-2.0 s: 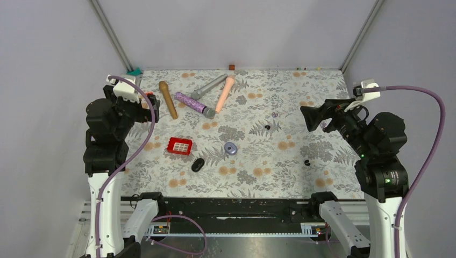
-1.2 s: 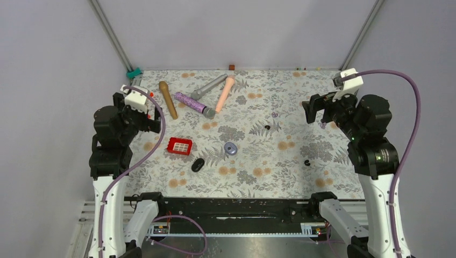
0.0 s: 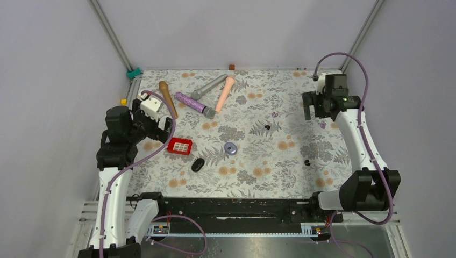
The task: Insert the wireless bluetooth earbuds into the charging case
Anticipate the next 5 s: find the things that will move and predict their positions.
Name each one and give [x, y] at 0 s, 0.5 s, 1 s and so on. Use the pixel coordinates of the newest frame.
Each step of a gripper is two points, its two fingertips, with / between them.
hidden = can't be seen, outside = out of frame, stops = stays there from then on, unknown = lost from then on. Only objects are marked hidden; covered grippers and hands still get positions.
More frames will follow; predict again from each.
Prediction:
robot's left gripper: [154, 114]/[175, 126] [156, 114]/[176, 125] [157, 114]/[177, 126] [158, 114]/[177, 126] [161, 116]/[180, 127] [188, 128]/[200, 144] [190, 148]/[201, 164] [194, 156]/[201, 168] [197, 162]/[200, 167] [210, 137]/[212, 145] [230, 144]/[230, 153]
robot's right gripper: [308, 115]/[329, 112] [318, 125]/[339, 123] [318, 123]/[334, 123] [316, 123]/[328, 125] [311, 122]/[320, 124] [270, 123]/[283, 119] [273, 124]/[287, 118] [273, 124]/[288, 118] [273, 124]/[287, 118] [254, 121]/[266, 118] [237, 135]/[244, 134]

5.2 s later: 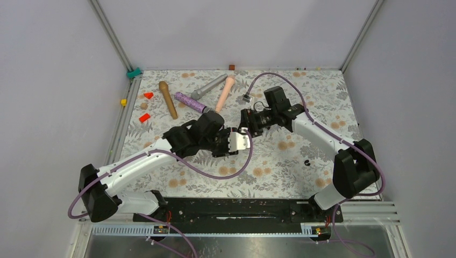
black charging case: hidden hidden hidden hidden [240, 132] [246, 122] [244, 122] [242, 122] [239, 123] stops
robot's left gripper: [232, 142]/[232, 151] [232, 142]/[233, 152] [232, 139]/[233, 153] [225, 126]/[230, 150] [199, 104]/[212, 124] [213, 102]/[218, 115] [228, 113]/[229, 127] [237, 122]/[237, 133] [240, 125]/[239, 131] stops
robot's right gripper: [233, 141]/[238, 140] [232, 144]/[235, 143] [233, 144]/[234, 143] [234, 144]/[236, 143] [243, 129]/[245, 126] [250, 121]/[252, 117] [249, 122]/[251, 118] [246, 122]/[248, 119] [242, 122]/[244, 119] stops

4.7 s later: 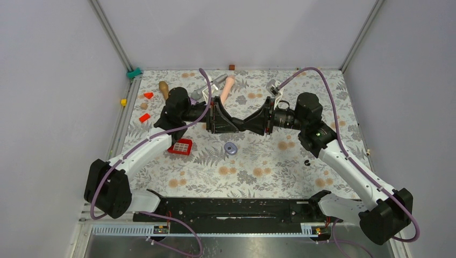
black charging case: [238, 125] [238, 125] [235, 131] [233, 140] [232, 142] [232, 141] [233, 135] stops
robot's left gripper: [240, 126]/[239, 130] [240, 127]/[240, 130] [235, 132]/[235, 136] [232, 141]/[232, 146] [233, 143]/[233, 147] [234, 143]/[233, 148] [234, 131]/[234, 147] [236, 129]/[235, 142] [237, 132]/[236, 140] stops
robot's right gripper: [241, 124]/[243, 121] [241, 127]/[243, 121] [241, 132]/[244, 122] [238, 139]/[239, 132] [235, 147]/[236, 141] [235, 145]/[236, 141] [237, 138]/[238, 134] [237, 131]/[237, 128] [236, 131]/[237, 128] [236, 133]/[237, 130] [236, 136]/[239, 128]

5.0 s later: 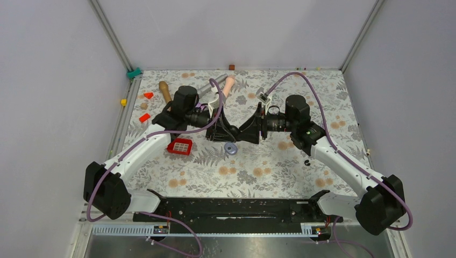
black charging case: [234, 133] [236, 133] [234, 133] [229, 138] [224, 143] stops
robot's left gripper: [237, 136]/[237, 140] [237, 137]/[237, 141] [233, 138]/[233, 142] [222, 141]/[222, 145] [221, 146]/[221, 151] stops
robot's right gripper: [236, 136]/[239, 128] [240, 132]/[244, 123] [249, 123]/[256, 110] [267, 124]/[280, 115] [281, 132]/[291, 126] [274, 122]/[281, 121] [269, 126]/[274, 125] [273, 119]/[279, 118] [271, 124]/[277, 123] [269, 126]/[275, 125] [266, 128]/[271, 127]

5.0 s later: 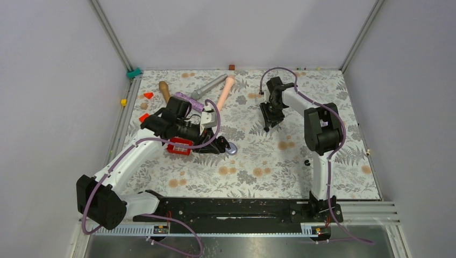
black earbud: [266, 129] [265, 131] [266, 120] [259, 111] [245, 117] [238, 123] [233, 132] [231, 135] [229, 137] [228, 138] hidden
robot's right gripper: [266, 128]/[272, 127] [265, 129]/[265, 129] [265, 120]/[265, 120] [263, 105]/[263, 105] [245, 115]/[245, 115] [240, 119]/[240, 119] [236, 130]/[236, 130] [231, 134]/[231, 133] [228, 136]/[228, 136] stops

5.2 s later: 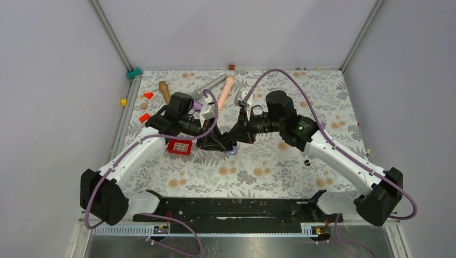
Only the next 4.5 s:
black earbud: [307, 162] [307, 162] [307, 162] [307, 162] [307, 162] hidden hidden hidden hidden [289, 137]
robot's right gripper: [226, 137]/[226, 137] [225, 139]/[225, 138] [224, 141]/[225, 138] [234, 136]/[236, 128] [280, 135]/[284, 125] [307, 168]/[308, 159] [311, 161]/[312, 152] [302, 149]/[305, 141] [296, 127]/[301, 120] [297, 133]/[301, 125]

